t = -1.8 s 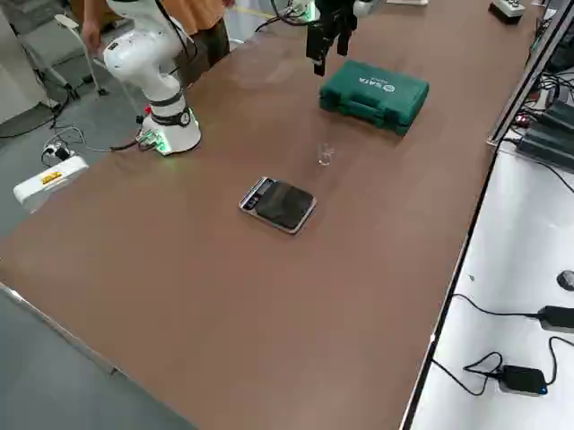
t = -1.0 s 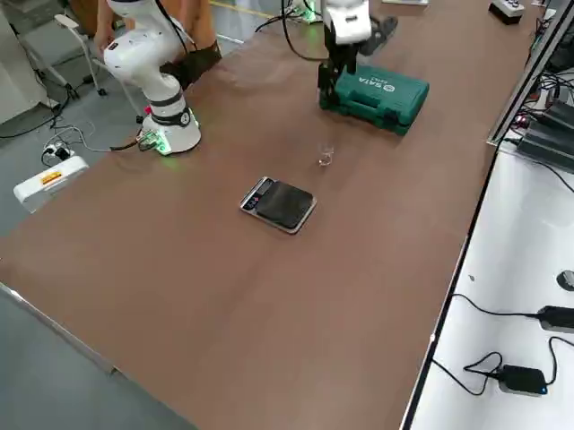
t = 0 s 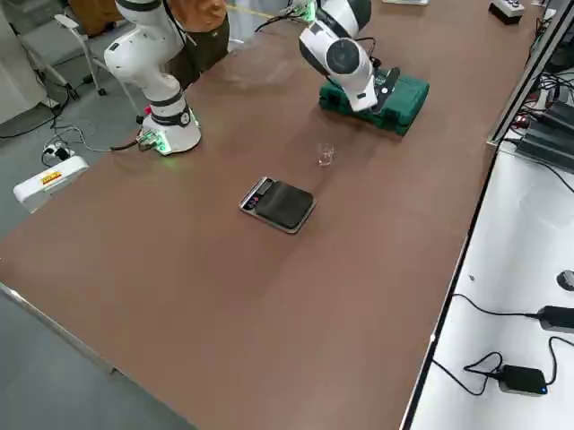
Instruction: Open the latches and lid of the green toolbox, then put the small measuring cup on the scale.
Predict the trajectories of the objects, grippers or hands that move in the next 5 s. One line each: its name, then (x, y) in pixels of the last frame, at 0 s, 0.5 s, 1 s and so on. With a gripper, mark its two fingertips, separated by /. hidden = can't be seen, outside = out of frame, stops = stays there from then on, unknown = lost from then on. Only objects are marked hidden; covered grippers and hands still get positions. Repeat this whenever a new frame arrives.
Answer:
robot's left gripper: outside outside (428, 0)/outside (433, 10)/(433, 9) (434, 13)/(434, 13) (433, 21)/(433, 21) (427, 35)/(427, 35) stops
robot's right gripper: (360, 102)/(374, 75) (362, 107)/(372, 81) (360, 113)/(369, 88) (359, 112)/(367, 90) (360, 110)/(367, 89) (360, 111)/(367, 91) (362, 109)/(366, 100) (365, 107)/(367, 101) (372, 99)/(374, 93) (376, 87)/(381, 77) (378, 67)/(385, 54)

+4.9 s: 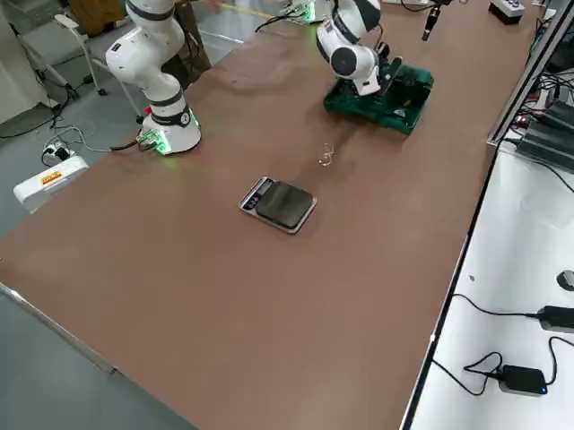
green toolbox: (378, 93) (382, 87) (385, 81) (388, 75) stops
robot's left gripper: (425, 38)/(425, 38) (426, 37)/(426, 37) (427, 33)/(427, 33) (419, 38)/(419, 38) (419, 37)/(419, 37) (418, 37)/(418, 37) (422, 30)/(422, 30) stops
robot's right gripper: (378, 71)/(384, 59) (378, 52)/(387, 37) (381, 34)/(391, 17) (385, 16)/outside (387, 6)/outside (391, 8)/outside (396, 26)/outside (387, 65)/(399, 36) (360, 66)/(373, 42) (327, 59)/(345, 40) (314, 50)/(336, 32)

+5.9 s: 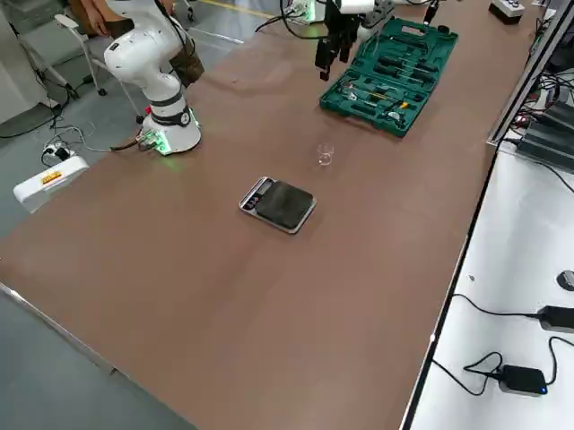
green toolbox: (389, 77) (388, 79) (387, 82) (387, 84) stops
robot's left gripper: (423, 30)/(423, 30) (421, 34)/(421, 34) (421, 41)/(421, 41) (421, 46)/(421, 46) (421, 46)/(421, 46) (426, 45)/(426, 45) (439, 14)/(440, 14) outside outside outside outside
robot's right gripper: (324, 78)/(342, 61) (321, 106)/(337, 89) (320, 126)/(335, 111) (326, 141)/(338, 127) (327, 146)/(338, 134) (328, 148)/(337, 137) (327, 151)/(335, 143) (329, 150)/(333, 147) stops

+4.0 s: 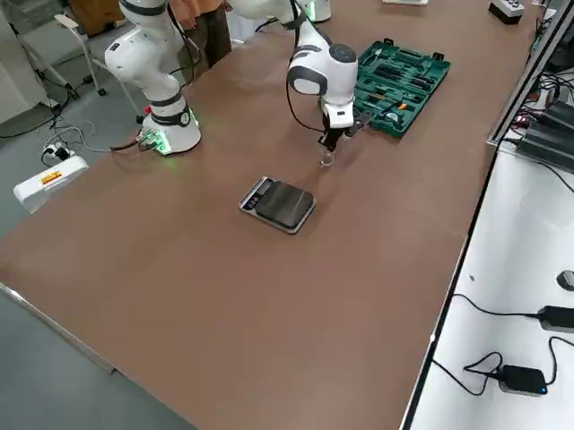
small clear measuring cup: (327, 155) (328, 153) (329, 152) (322, 158) (304, 176) (292, 188) (288, 191) (285, 195) stops
robot's right gripper: (331, 150)/(332, 148) (331, 150)/(332, 148) (331, 147)/(333, 146) (328, 145)/(329, 144) (307, 165)/(308, 164) (291, 184)/(292, 182) (287, 188)/(288, 187) (285, 190)/(286, 188) (282, 194)/(290, 181) (283, 186)/(294, 170) (300, 163)/(316, 143)

